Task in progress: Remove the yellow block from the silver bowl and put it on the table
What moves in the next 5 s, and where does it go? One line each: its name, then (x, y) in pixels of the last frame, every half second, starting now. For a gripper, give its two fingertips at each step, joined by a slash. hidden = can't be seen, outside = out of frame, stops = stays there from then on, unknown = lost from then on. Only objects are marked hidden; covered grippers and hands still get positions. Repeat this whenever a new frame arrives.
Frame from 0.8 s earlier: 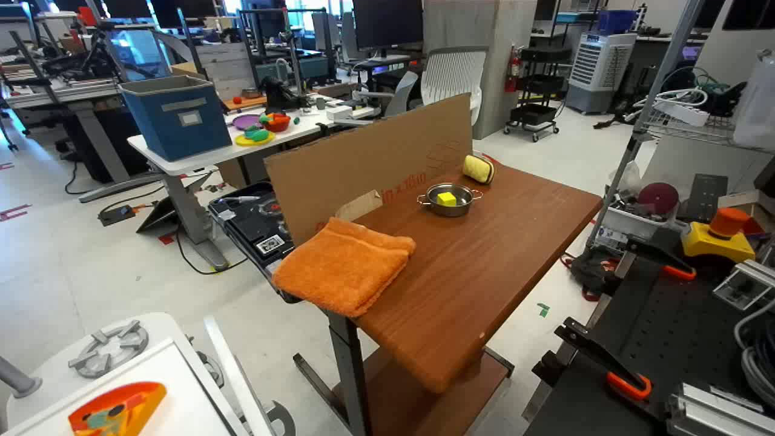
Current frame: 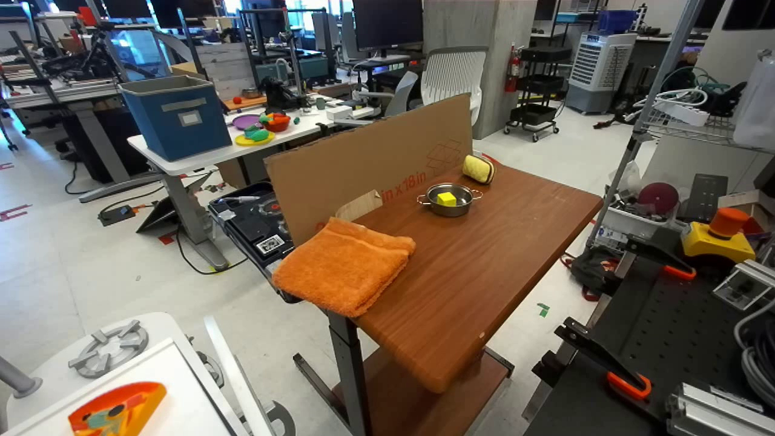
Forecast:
yellow block: (447, 200) (447, 200) (447, 200) (447, 200) (447, 200) (447, 200) (447, 200) (450, 200) (462, 201) (479, 204) (497, 206)
gripper: (762, 28)/(741, 31) (713, 59)/(682, 66) (577, 102)/(537, 111) (520, 121)/(480, 129) (498, 139)/(461, 148) (484, 167)/(448, 178) (472, 182)/(437, 194) (465, 192)/(442, 200) (459, 198)/(447, 202) (454, 165)/(441, 169) (494, 190)/(483, 197)

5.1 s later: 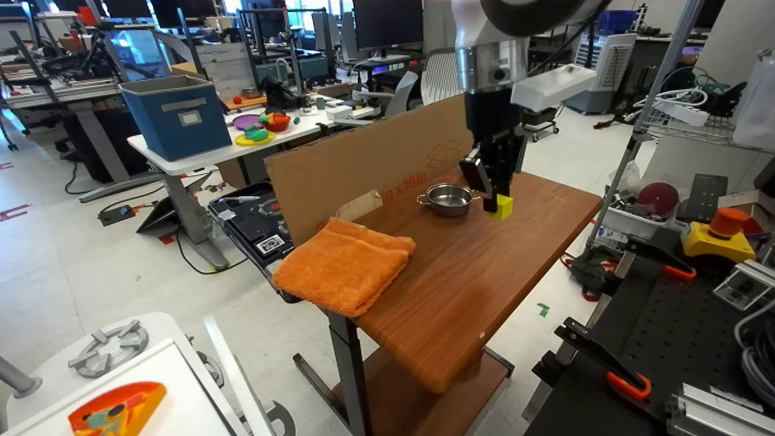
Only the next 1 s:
yellow block: (501, 207) (513, 233) (517, 241)
gripper: (502, 201)/(491, 209) (517, 233)/(510, 243) (528, 230)/(512, 249)

